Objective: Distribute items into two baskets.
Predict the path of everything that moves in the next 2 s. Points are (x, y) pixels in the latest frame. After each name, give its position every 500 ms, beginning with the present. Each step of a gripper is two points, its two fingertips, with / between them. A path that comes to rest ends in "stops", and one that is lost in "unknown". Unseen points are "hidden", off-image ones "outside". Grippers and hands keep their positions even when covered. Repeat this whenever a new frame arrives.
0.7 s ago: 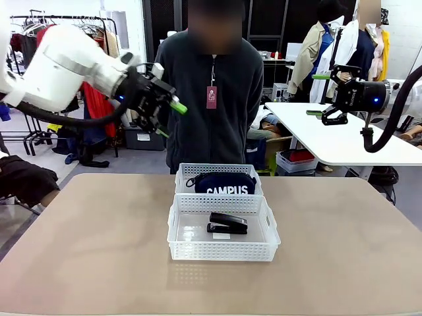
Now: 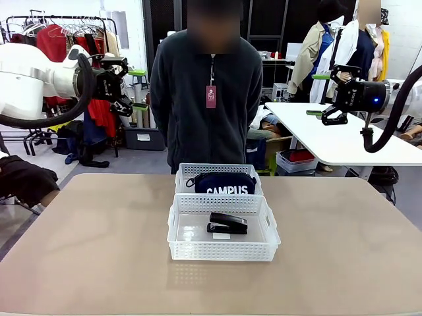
robot's left gripper: (145, 76)/(148, 106) (140, 80)/(143, 110) (134, 74)/(137, 105) stops

